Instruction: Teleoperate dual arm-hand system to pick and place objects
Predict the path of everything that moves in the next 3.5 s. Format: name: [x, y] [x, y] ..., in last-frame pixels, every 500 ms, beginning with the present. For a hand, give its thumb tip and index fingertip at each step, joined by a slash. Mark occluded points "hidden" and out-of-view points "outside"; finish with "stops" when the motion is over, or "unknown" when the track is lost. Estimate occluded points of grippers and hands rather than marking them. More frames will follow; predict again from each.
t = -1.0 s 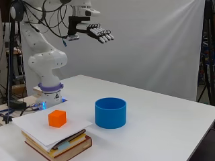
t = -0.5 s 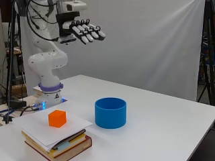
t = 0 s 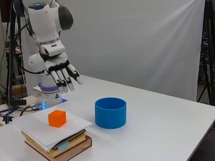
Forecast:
orange cube: [57, 118] [57, 118] [57, 118] [54, 116] [52, 105] [103, 52] [107, 78] [110, 109]
robot hand: [81, 83]/[73, 90] [88, 88]/[78, 91] [78, 92]/[63, 99] [65, 110]/[59, 114] [61, 103]/[56, 105] [104, 51]/[111, 50] [108, 78]/[116, 78] [113, 103]/[125, 100]

